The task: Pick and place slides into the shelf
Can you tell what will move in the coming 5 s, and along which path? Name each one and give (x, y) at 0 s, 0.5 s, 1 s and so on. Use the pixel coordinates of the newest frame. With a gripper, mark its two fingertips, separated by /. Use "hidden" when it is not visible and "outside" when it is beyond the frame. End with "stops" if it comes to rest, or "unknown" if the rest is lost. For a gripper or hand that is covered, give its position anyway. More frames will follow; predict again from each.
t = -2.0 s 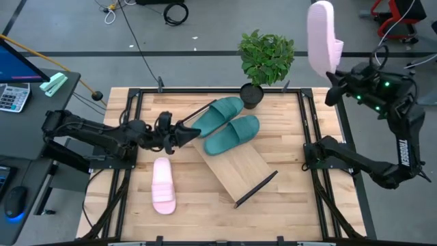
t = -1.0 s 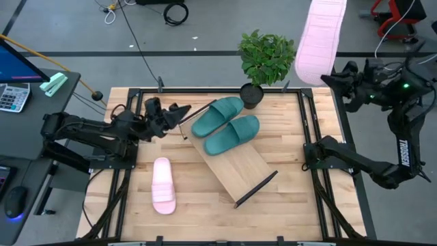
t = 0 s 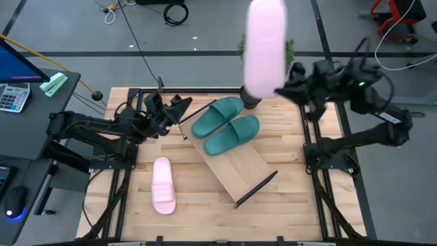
pink slide: (266, 46) (237, 62) (228, 69) (219, 76) (216, 87) (223, 102) (230, 122) (240, 138) (245, 148) (248, 151) (247, 154)
robot's left gripper: (191, 99)/(189, 102) (189, 109)/(186, 114) (208, 113)/(208, 123) (213, 111)/(214, 121) (214, 113)/(214, 116) (220, 125)/(220, 127) (218, 152)/(219, 154) (224, 160)/(225, 163) (232, 169)/(233, 171) (231, 164)/(231, 167) (227, 166)/(228, 168)
robot's right gripper: (277, 88)/(276, 86) (249, 103)/(248, 101) (239, 112)/(238, 110) (231, 118)/(230, 115) (230, 123)/(228, 115) (262, 125)/(259, 112) (285, 117)/(284, 106) (287, 129)/(285, 117) (292, 136)/(291, 125) (296, 137)/(297, 127) (294, 135)/(296, 124)

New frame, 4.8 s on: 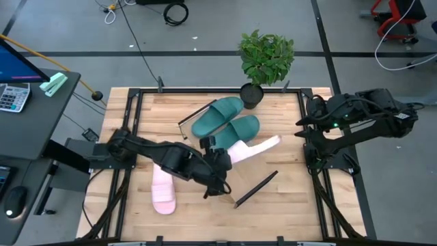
pink slide: (249, 152) (244, 158) (239, 169) (236, 170) (236, 169) (235, 171) (235, 174) (237, 177) (238, 178) (238, 178) (239, 182)
robot's left gripper: (227, 162)/(227, 165) (228, 170)/(228, 173) (221, 185)/(222, 188) (219, 184)/(220, 187) (218, 183)/(218, 185) (217, 184)/(218, 186) (218, 185)/(219, 189) (220, 192)/(222, 201) (217, 189)/(220, 201) (218, 189)/(221, 200) (219, 195)/(222, 208)

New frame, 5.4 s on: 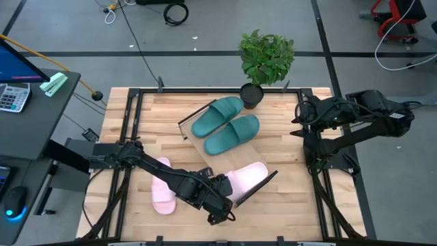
robot's left gripper: (218, 191)/(222, 202) (215, 194)/(219, 205) (189, 192)/(192, 201) (188, 221)/(191, 226) outside outside (176, 225)/(176, 225) (166, 195)/(166, 196) (167, 184)/(167, 186) (160, 184)/(160, 190) (160, 185)/(160, 191)
robot's right gripper: (290, 134)/(292, 123) (290, 134)/(292, 123) (290, 134)/(292, 123) (290, 134)/(291, 123) (286, 136)/(288, 125) (285, 137)/(287, 126) (284, 136)/(286, 125) (280, 137)/(282, 126) stops

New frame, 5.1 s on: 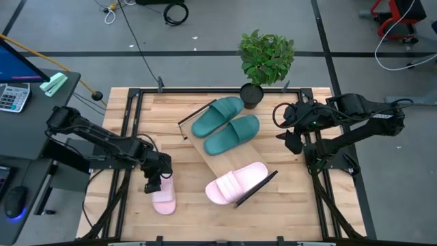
pink slide: (163, 186) (164, 185) (162, 181) (166, 168) (188, 153) (210, 150) (212, 155) (215, 159) (216, 161) stops
robot's left gripper: (160, 185)/(160, 191) (160, 190)/(160, 191) (159, 190)/(158, 190) (159, 178)/(158, 179) (184, 161)/(183, 161) (198, 156)/(198, 157) (200, 160)/(200, 160) (203, 163)/(202, 164) (205, 165)/(204, 165) stops

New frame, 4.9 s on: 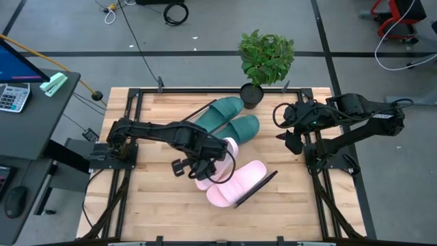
robot's left gripper: (204, 168)/(204, 169) (208, 167)/(207, 167) (212, 166)/(209, 167) (218, 162)/(212, 165) (230, 134)/(227, 139) (229, 144)/(228, 147) (234, 143)/(233, 147) (229, 135)/(228, 138) (230, 139)/(230, 141) (234, 141)/(233, 144) (235, 145)/(234, 147)

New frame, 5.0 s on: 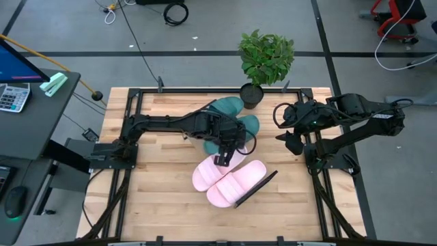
robot's left gripper: (235, 145)/(234, 147) (236, 142)/(235, 144) (237, 144)/(237, 145) (239, 150)/(239, 150) (241, 148)/(241, 149) (265, 144)/(265, 144) (274, 153)/(274, 153) (268, 140)/(268, 140) (224, 121)/(224, 122) (189, 117)/(189, 117) (167, 114)/(167, 114)
robot's right gripper: (276, 138)/(279, 128) (276, 138)/(279, 128) (276, 138)/(279, 128) (276, 138)/(279, 128) (276, 138)/(279, 128) (284, 134)/(286, 124) (295, 134)/(296, 124) (305, 133)/(305, 132) (304, 130)/(304, 130) (303, 124)/(303, 124) (303, 122)/(303, 122)

